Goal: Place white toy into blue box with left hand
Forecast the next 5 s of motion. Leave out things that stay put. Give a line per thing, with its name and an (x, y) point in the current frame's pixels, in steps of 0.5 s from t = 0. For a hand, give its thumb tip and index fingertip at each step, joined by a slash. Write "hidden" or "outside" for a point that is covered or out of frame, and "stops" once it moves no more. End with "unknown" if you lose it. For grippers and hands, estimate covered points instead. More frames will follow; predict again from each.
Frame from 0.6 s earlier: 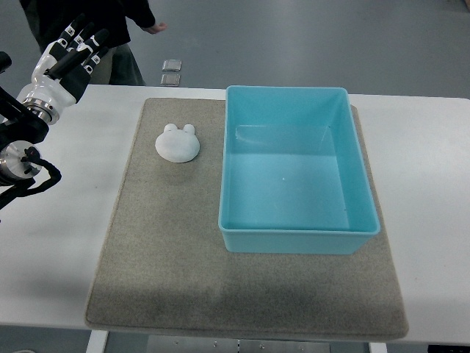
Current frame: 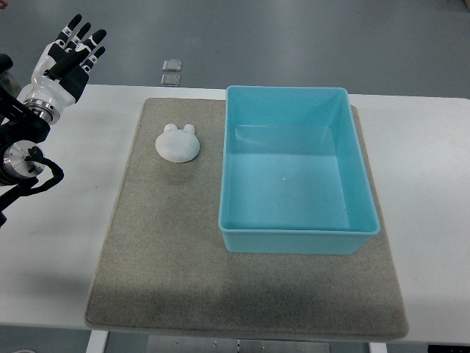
white plush toy: (178, 144) (178, 144) (178, 144) (178, 144) (178, 144) (178, 144) (177, 145) (176, 144) (178, 117) (193, 62) (254, 104)
left five-fingered robot hand: (88, 51)/(79, 15) (110, 44)/(93, 14) (133, 58)/(116, 24) (158, 105)/(156, 53) (172, 144)/(186, 83) (168, 163)/(193, 111) (164, 166)/(188, 129) (164, 155)/(179, 131) (167, 125)/(178, 103) (182, 72)/(191, 45) (238, 112)/(255, 85)

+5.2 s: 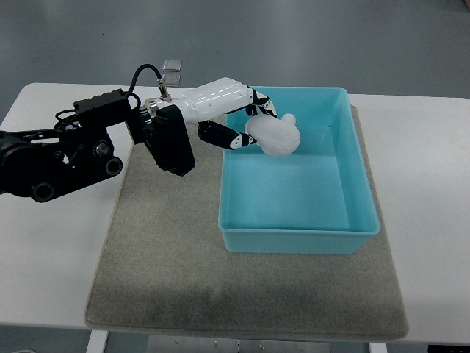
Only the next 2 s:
white plush toy: (272, 135) (285, 157) (281, 186) (278, 208) (278, 208)
left five-fingered robot hand: (256, 140)/(275, 116) (257, 153)/(294, 95) (219, 94)/(218, 42) (175, 45)/(144, 5) (127, 35)/(96, 18)

